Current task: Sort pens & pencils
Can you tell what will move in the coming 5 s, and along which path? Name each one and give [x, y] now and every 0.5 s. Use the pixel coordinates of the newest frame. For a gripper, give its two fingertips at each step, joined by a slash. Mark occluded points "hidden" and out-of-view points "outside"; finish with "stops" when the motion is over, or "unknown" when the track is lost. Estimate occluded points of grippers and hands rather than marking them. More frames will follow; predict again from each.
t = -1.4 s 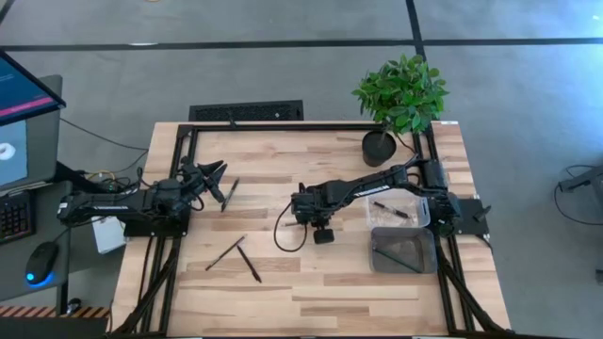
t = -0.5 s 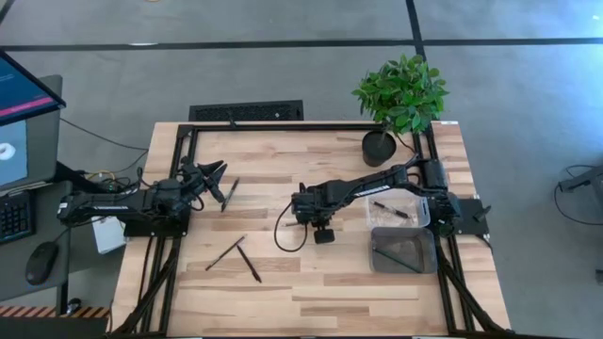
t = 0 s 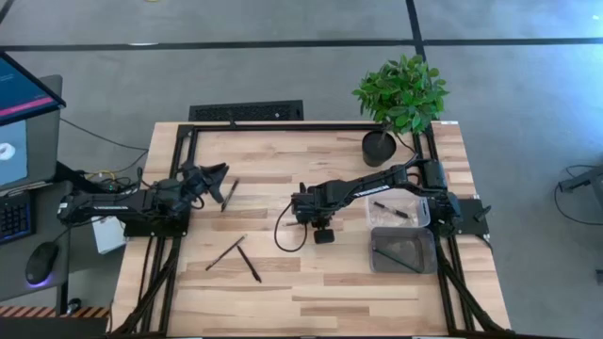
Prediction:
red pencil: [310, 222] [313, 222] [317, 222] [319, 221] [318, 221] [315, 222] [287, 227] stops
robot's left gripper: [226, 164]/[229, 167] [230, 169]/[232, 172] [235, 177]/[236, 180] [237, 181]/[238, 185] [237, 181]/[238, 185] [237, 181]/[238, 185] [237, 181]/[238, 185] [238, 184]/[239, 187] [236, 196]/[235, 200] [238, 199]/[239, 203] [247, 203]/[247, 207]
robot's right gripper: [317, 223]/[317, 221] [320, 224]/[319, 221] [325, 224]/[324, 221] [328, 227]/[327, 224] [324, 226]/[324, 225] [320, 227]/[320, 225] [293, 228]/[293, 226] stops

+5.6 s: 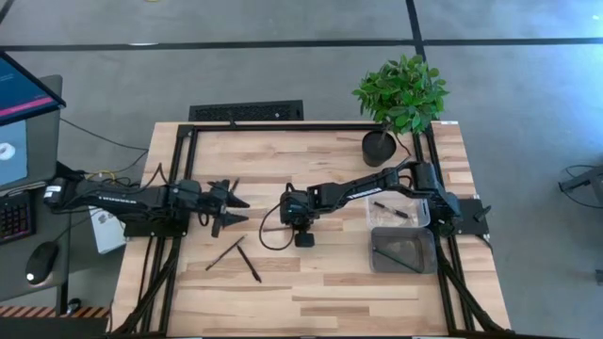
robot's left gripper: [251, 206]/[249, 217] [254, 215]/[251, 227] [259, 219]/[258, 231] [261, 221]/[261, 234] [261, 225]/[261, 236] [259, 229]/[259, 236] stops

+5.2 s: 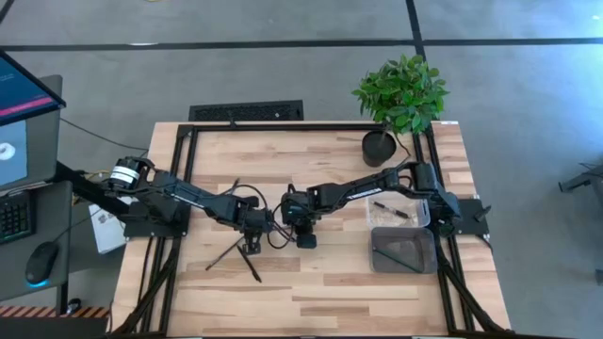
red pencil: [286, 227] [286, 227] [286, 227] [287, 226] [287, 223] [291, 221] [306, 218] [346, 226] [393, 240] [405, 247] [400, 248]
robot's left gripper: [258, 232]/[258, 232] [258, 233]/[258, 233] [258, 233]/[258, 233] [261, 230]/[261, 231] [265, 227]/[265, 228] [265, 225]/[265, 226] [260, 228]/[260, 229] [262, 229]/[261, 230] [266, 221]/[266, 222] stops
robot's right gripper: [297, 232]/[296, 224] [307, 232]/[306, 224] [308, 229]/[308, 226] [308, 227]/[308, 226] [310, 226]/[310, 225] [315, 223]/[315, 221] [326, 222]/[326, 220] [365, 236]/[366, 234] [411, 268]/[413, 267] [425, 265]/[426, 263] [425, 265]/[427, 262]

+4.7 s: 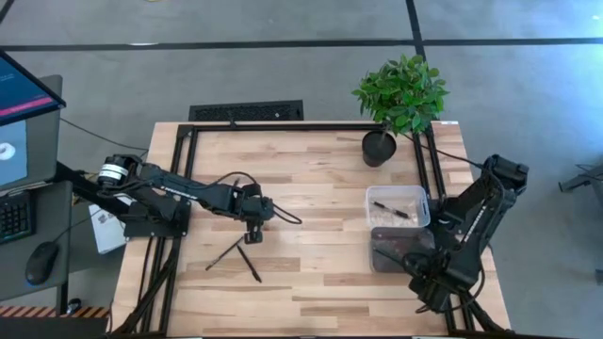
robot's left gripper: [266, 217]/[266, 217] [266, 217]/[266, 217] [265, 216]/[265, 217] [257, 215]/[257, 216] [237, 217]/[237, 218] [242, 233]/[241, 234] [242, 248]/[242, 249] [244, 250]/[244, 251] [248, 243]/[246, 249] [246, 244]/[244, 251] [243, 248]/[240, 252]
robot's right gripper: [425, 264]/[426, 262] [425, 265]/[427, 262] [422, 263]/[424, 260] [376, 231]/[378, 228] [321, 206]/[322, 198] [307, 205]/[309, 192] [307, 205]/[310, 192] [310, 206]/[312, 193] stops

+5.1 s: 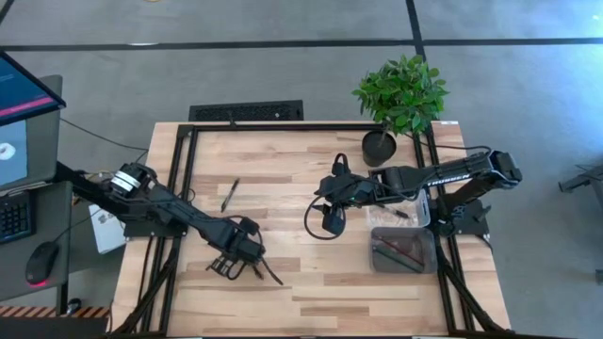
black pen: [250, 262] [257, 256] [269, 251] [292, 231] [306, 214] [311, 211] [312, 207] stops
robot's left gripper: [243, 248]/[241, 252] [243, 250]/[243, 251] [256, 244]/[256, 245] [278, 218]/[278, 219] [293, 197]/[292, 197] [298, 195]/[297, 196] [301, 192]/[300, 192] stops
robot's right gripper: [312, 206]/[315, 194] [316, 216]/[318, 204] [321, 225]/[324, 213] [320, 232]/[326, 217] [317, 230]/[322, 216] [316, 223]/[322, 208] [316, 222]/[323, 208] [319, 217]/[321, 212] [321, 216]/[322, 213] stops

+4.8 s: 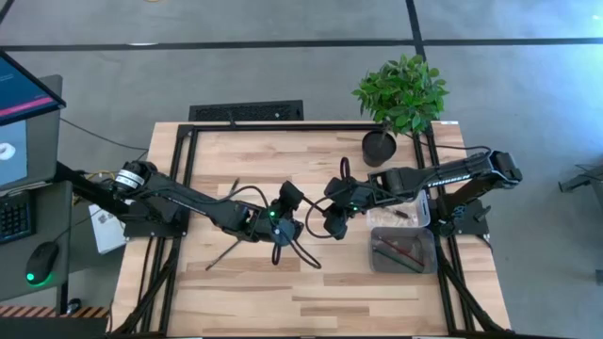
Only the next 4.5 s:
black pen: [314, 205] [315, 206] [337, 204] [360, 202] [391, 202] [394, 205] [392, 211] hidden [392, 215] [392, 215]
robot's left gripper: [303, 191]/[302, 193] [302, 191]/[301, 193] [298, 188]/[294, 196] [280, 189]/[275, 201] [279, 195]/[275, 207] [278, 196]/[275, 209] [279, 196]/[275, 209] [267, 196]/[265, 210] [235, 168]/[242, 180] [222, 155]/[231, 164]
robot's right gripper: [324, 216]/[324, 214] [326, 217]/[327, 215] [334, 217]/[335, 215] [367, 214]/[369, 213] [401, 211]/[403, 209] [405, 214]/[406, 212] [402, 216]/[404, 211] [386, 212]/[391, 203] [355, 199]/[362, 190] [346, 196]/[352, 187]

